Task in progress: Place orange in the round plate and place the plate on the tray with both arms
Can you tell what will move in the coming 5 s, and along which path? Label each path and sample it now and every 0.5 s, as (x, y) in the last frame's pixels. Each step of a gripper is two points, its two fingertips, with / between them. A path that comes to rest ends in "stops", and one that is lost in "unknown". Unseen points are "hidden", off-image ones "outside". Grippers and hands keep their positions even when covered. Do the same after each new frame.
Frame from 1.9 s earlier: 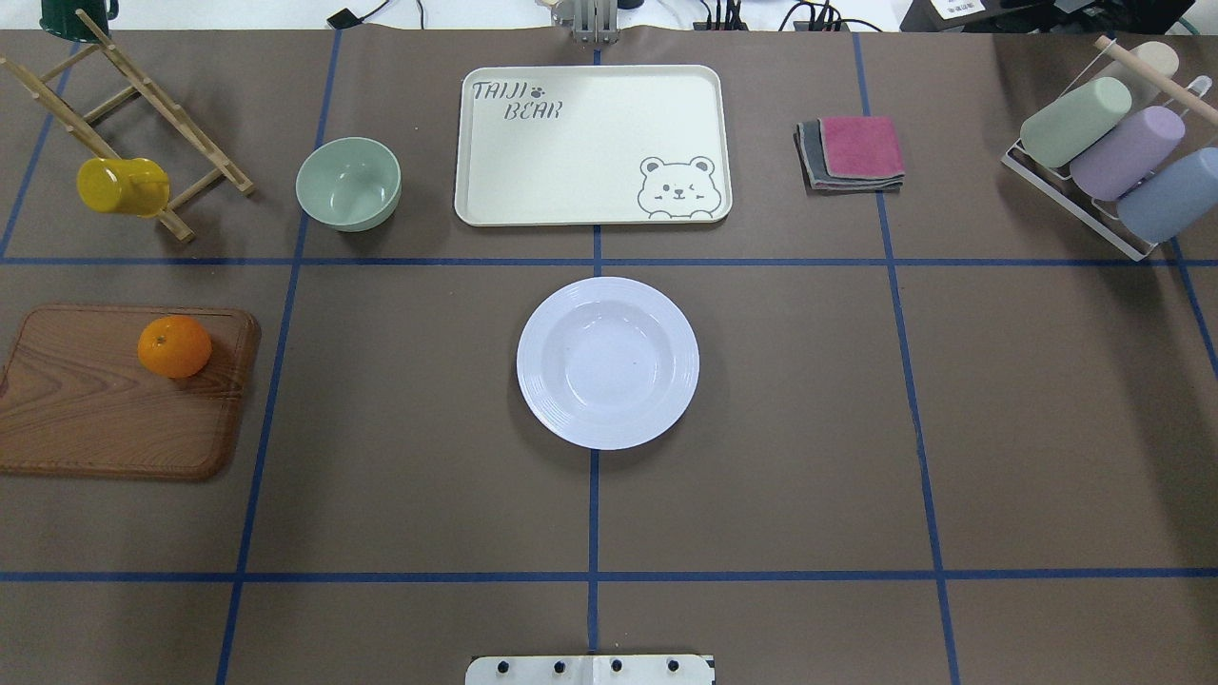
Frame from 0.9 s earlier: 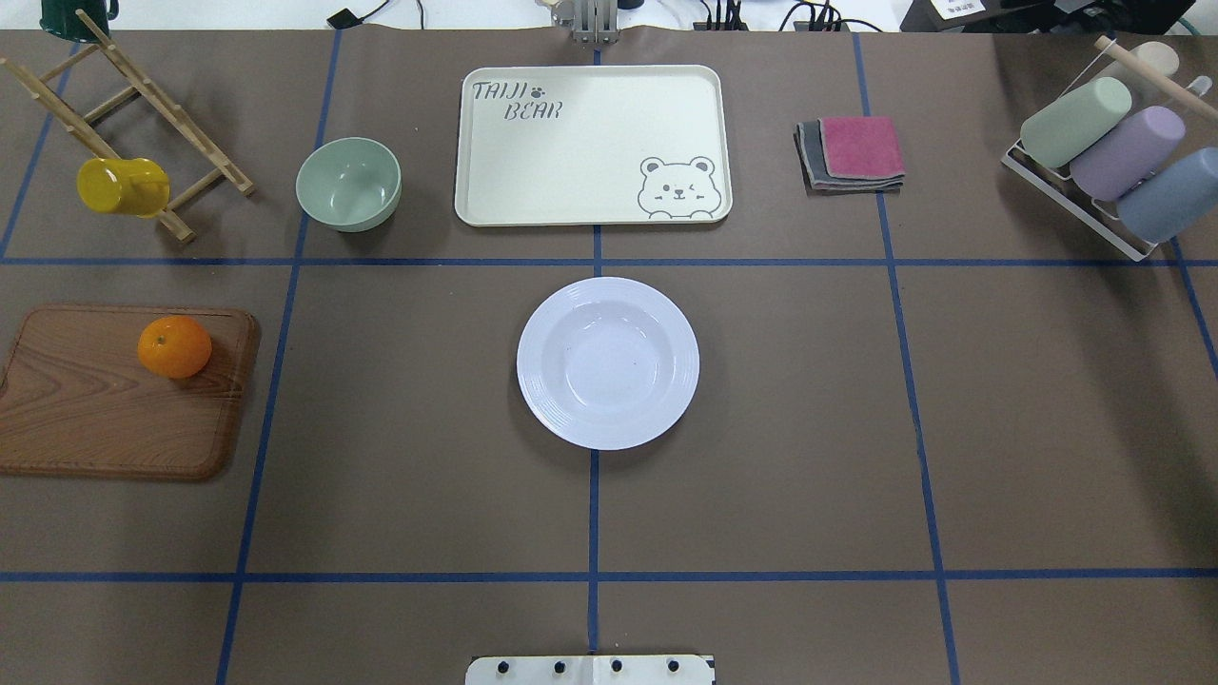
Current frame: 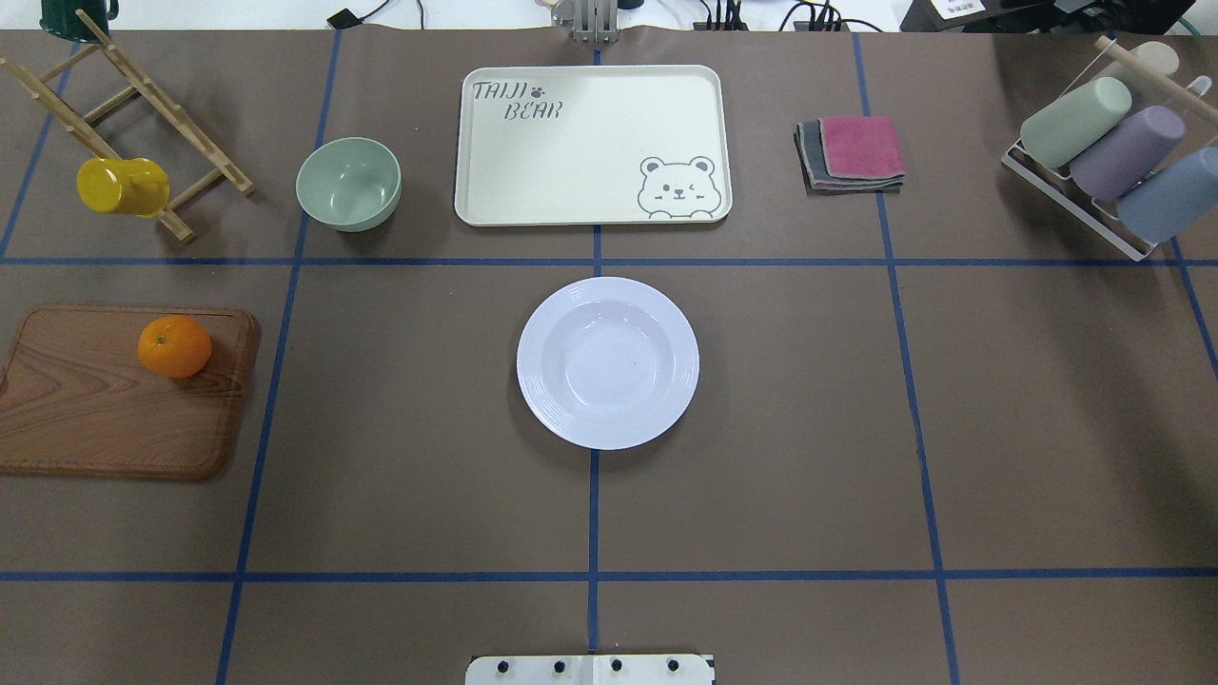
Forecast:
orange: (175, 346) (175, 346) (175, 346) (176, 346) (178, 346) (290, 314) (428, 303) (551, 336) (618, 357) stops
robot's left gripper: outside/(13, 291) (107, 301)/(170, 320) (166, 316)/(225, 336) (172, 330)/(230, 351) (185, 337)/(235, 356) (262, 296)/(312, 312) (444, 304)/(503, 310) (575, 339)/(633, 341) (599, 356)/(654, 359) (569, 321)/(638, 329) (364, 231)/(431, 257)
robot's right gripper: outside outside outside outside outside (1216, 260)/outside (1151, 250)/outside (1082, 242)/(1152, 254) (1036, 245)/(1101, 262) (1000, 236)/(1056, 266) (928, 242)/(971, 290)

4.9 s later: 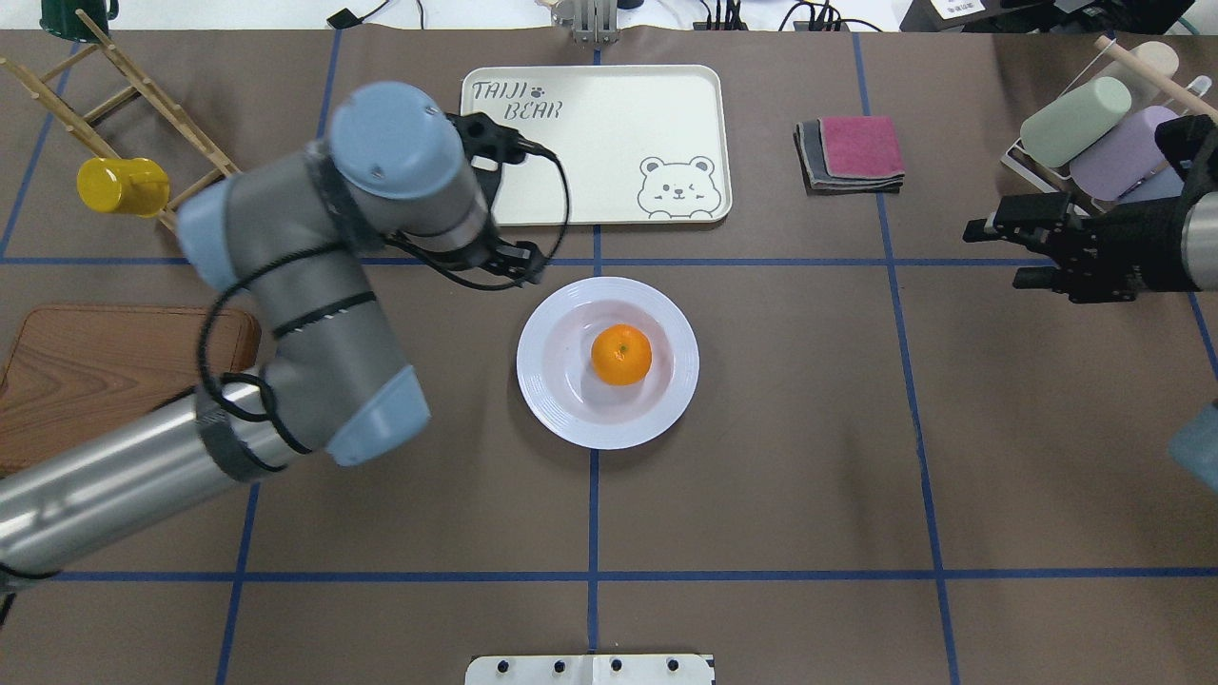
orange: (620, 356) (620, 356) (620, 356) (620, 356) (620, 356) (620, 356) (617, 348) (606, 334) (595, 308) (593, 223) (592, 133)
white round plate: (607, 362) (607, 362) (607, 362) (607, 362) (607, 362) (607, 362) (604, 355) (598, 346) (591, 323) (591, 239) (591, 150)
robot's left gripper: (415, 249)/(483, 271) (158, 176)/(224, 213) outside outside outside outside outside outside outside outside outside
robot's right gripper: (948, 238)/(994, 282) (858, 283)/(895, 335) (802, 350)/(838, 398) (699, 408)/(734, 457) (644, 419)/(672, 465) (630, 407)/(651, 444) (628, 391)/(643, 419) (631, 388)/(635, 396) (622, 346)/(624, 352) (633, 239)/(634, 245) (614, 141)/(615, 147)

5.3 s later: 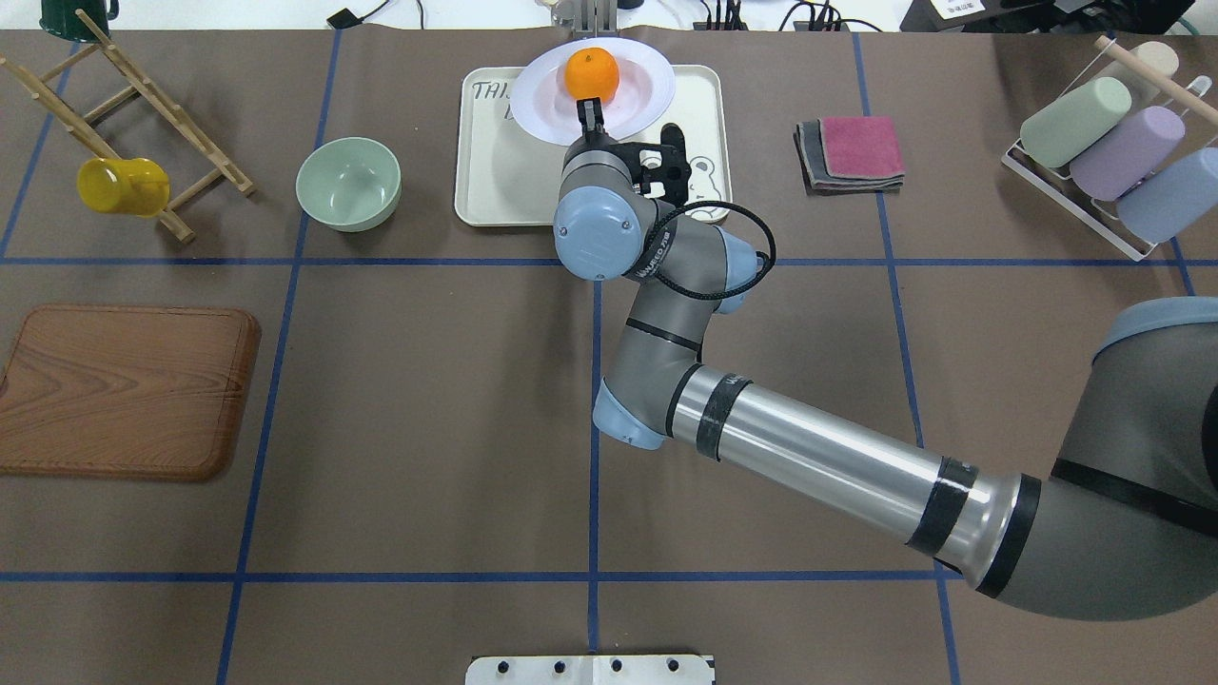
orange: (592, 74) (584, 97) (576, 120) (569, 141) stops
white round plate: (592, 91) (591, 103) (591, 114) (590, 124) stops
robot's right gripper: (600, 134)/(601, 141) (584, 158)/(600, 205) (635, 142)/(681, 194) (830, 96)/(900, 126) (1086, 122)/(1164, 124) outside outside stops

